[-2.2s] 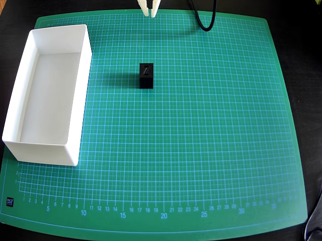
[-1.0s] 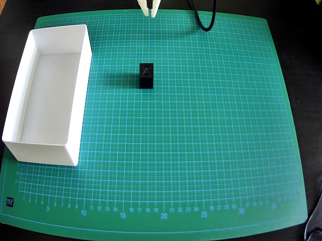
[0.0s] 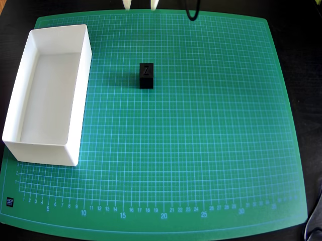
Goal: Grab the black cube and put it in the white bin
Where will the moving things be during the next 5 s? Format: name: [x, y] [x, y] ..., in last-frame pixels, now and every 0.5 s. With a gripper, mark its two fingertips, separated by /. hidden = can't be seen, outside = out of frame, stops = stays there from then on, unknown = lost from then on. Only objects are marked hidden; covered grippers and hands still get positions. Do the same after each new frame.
white gripper: [128, 10]/[153, 10] [134, 55]/[160, 60] [119, 56]/[146, 64] [122, 68]/[150, 73] [126, 80]/[155, 83] [127, 82]/[155, 84] [128, 82]/[155, 83] [131, 82]/[158, 83] [138, 80]/[154, 82] [138, 63]/[154, 65] [137, 42]/[155, 44]

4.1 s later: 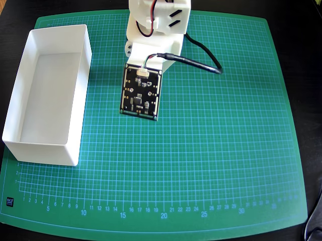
black cube: hidden hidden hidden [134, 26] [80, 39] [27, 52] [34, 66] [45, 82] [50, 89] stops
white gripper: [139, 79]/[153, 81] [138, 59]/[154, 61] [137, 38]/[155, 40] [126, 24]/[145, 26] [72, 36]/[91, 41] [19, 49]/[37, 55] [25, 63]/[43, 68] [29, 72]/[47, 75] [24, 66]/[45, 67] outside outside

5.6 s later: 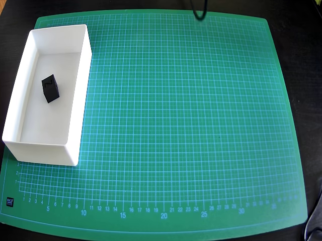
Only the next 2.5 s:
white gripper: outside [138, 21]/[159, 19] [134, 27]/[155, 27] [134, 27]/[153, 26] [143, 25]/[153, 26] [147, 25]/[153, 26]

